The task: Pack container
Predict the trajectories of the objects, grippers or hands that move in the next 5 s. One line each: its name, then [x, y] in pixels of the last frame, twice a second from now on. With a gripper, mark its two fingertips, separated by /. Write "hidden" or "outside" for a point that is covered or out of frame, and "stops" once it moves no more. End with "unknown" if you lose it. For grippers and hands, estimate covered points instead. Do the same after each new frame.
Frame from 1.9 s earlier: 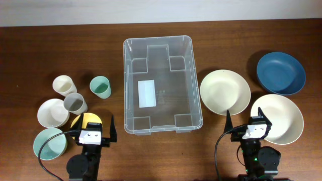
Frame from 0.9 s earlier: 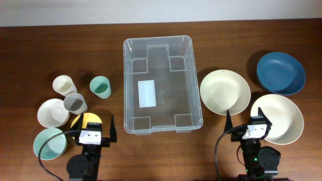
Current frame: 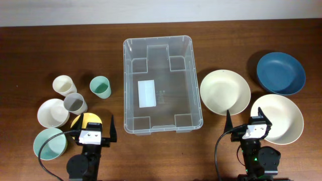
large cream bowl: [225, 93] [225, 93] [225, 93] [225, 93] [225, 93] [225, 93] [225, 93] [225, 93] [224, 92] [226, 84] [230, 69]
robot's left gripper: [83, 114]/[111, 116] [83, 114]/[111, 116] [83, 114]/[111, 116] [77, 107]/[107, 108] [75, 96]/[105, 97] stops
robot's right gripper: [229, 111]/[256, 109] [229, 111]/[256, 109] [228, 110]/[253, 110] [230, 104]/[255, 105] [230, 91]/[256, 96] [240, 79]/[264, 85] [235, 85]/[255, 91] [231, 89]/[249, 94] [236, 91]/[243, 93] [239, 92]/[239, 92] [241, 89]/[241, 89]

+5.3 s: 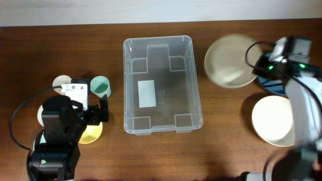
large cream bowl: [233, 61] [200, 54] [159, 68] [159, 74] [160, 76] stops
large dark blue bowl: [281, 73] [281, 73] [281, 73] [281, 73] [281, 73] [281, 73] [282, 73] [289, 75] [291, 87] [257, 57] [206, 28]
large cream bowl: [279, 121] [279, 121] [279, 121] [279, 121] [279, 121] [279, 121] [279, 121] [278, 121] [274, 130] stops
robot's right gripper: [260, 64]/[260, 64] [214, 50]/[214, 50] [179, 63]/[179, 63] [173, 67]/[182, 64] [218, 36]/[241, 35] [250, 74]/[271, 76] [251, 82]/[270, 85] [263, 82]/[270, 83] [267, 81]/[267, 81] [266, 52]/[266, 52] [173, 52]/[173, 52]

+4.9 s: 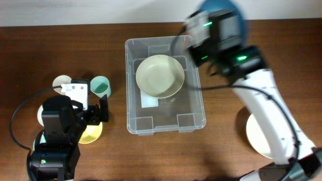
large dark blue bowl: [220, 23] [173, 57] [166, 71] [165, 75] stops
large cream bowl: [273, 133] [273, 133] [273, 133] [273, 133] [273, 133] [273, 133] [273, 133] [274, 131] [275, 122] [246, 53] [197, 53]
robot's left gripper: [75, 95]/[105, 96] [75, 95]/[105, 96] [61, 98]/[93, 96] [37, 99]/[70, 88] [44, 100]/[74, 87] stops
robot's right gripper: [185, 46]/[185, 46] [148, 78]/[149, 77] [146, 83]/[151, 72] [190, 55]/[212, 47] [244, 78]/[271, 90] [244, 106]/[263, 122] [243, 110]/[259, 124] [249, 115]/[253, 119] [253, 106]/[253, 106] [215, 48]/[216, 48] [163, 68]/[164, 68]

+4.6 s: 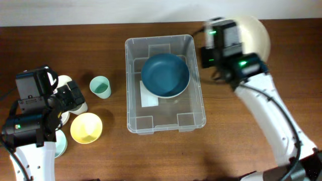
large cream bowl: [242, 42] [191, 54] [169, 64] [167, 71] [166, 73] stops
mint green cup: [101, 87] [101, 87] [101, 87] [101, 87] [101, 87] [101, 87] [101, 87] [101, 87] [102, 87] [99, 77] [116, 78]
robot's left gripper: [45, 102]/[75, 89] [45, 102]/[75, 89] [45, 102]/[75, 89] [45, 103]/[75, 90] [46, 103]/[75, 91] [65, 96]/[93, 90] [86, 78]/[112, 76] [98, 83]/[122, 82] [109, 86]/[114, 86] [108, 82]/[108, 82] [140, 68]/[140, 68]
robot's right gripper: [204, 47]/[204, 47] [160, 72]/[161, 71] [154, 79]/[157, 74] [152, 79]/[158, 69] [231, 59]/[250, 62] [257, 90]/[279, 99] [265, 101]/[289, 112] [263, 99]/[286, 110] stops

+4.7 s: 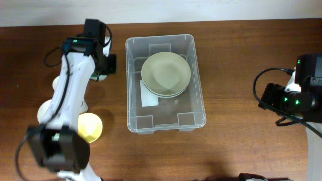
mint green cup: [97, 70] [130, 84] [163, 97] [182, 106] [180, 109] [185, 114] [183, 114] [187, 114] stops
robot's left gripper: [107, 68]/[107, 68] [165, 82]/[165, 82] [188, 111]/[188, 111] [192, 106]/[192, 106] [188, 109]/[189, 109] [190, 114]/[197, 115] [184, 111]/[194, 114] [158, 76]/[171, 77] [77, 78]/[98, 69] [72, 101]/[88, 92] [85, 100]/[88, 98]
robot's right gripper: [262, 99]/[286, 109] [270, 100]/[292, 111] stops

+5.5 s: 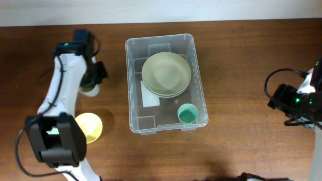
grey cup: [88, 85] hidden hidden [187, 113] stops
robot's left gripper: [98, 82]/[98, 82] [166, 84]/[166, 84] [197, 114]/[197, 114] [186, 112]/[201, 118] [109, 71]/[130, 67] [69, 76]/[90, 65] [69, 75]/[90, 66] [69, 75]/[90, 66] [66, 76]/[89, 66] [49, 79]/[69, 68] [67, 90]/[81, 83]
robot's right gripper: [271, 100]/[293, 112] [271, 100]/[293, 112] [271, 100]/[293, 112] [271, 100]/[293, 112] [265, 102]/[266, 102] [222, 103]/[222, 103] [203, 99]/[203, 99] [202, 97]/[202, 97] [210, 92]/[224, 92] [241, 77]/[266, 81] [241, 81]/[266, 86]

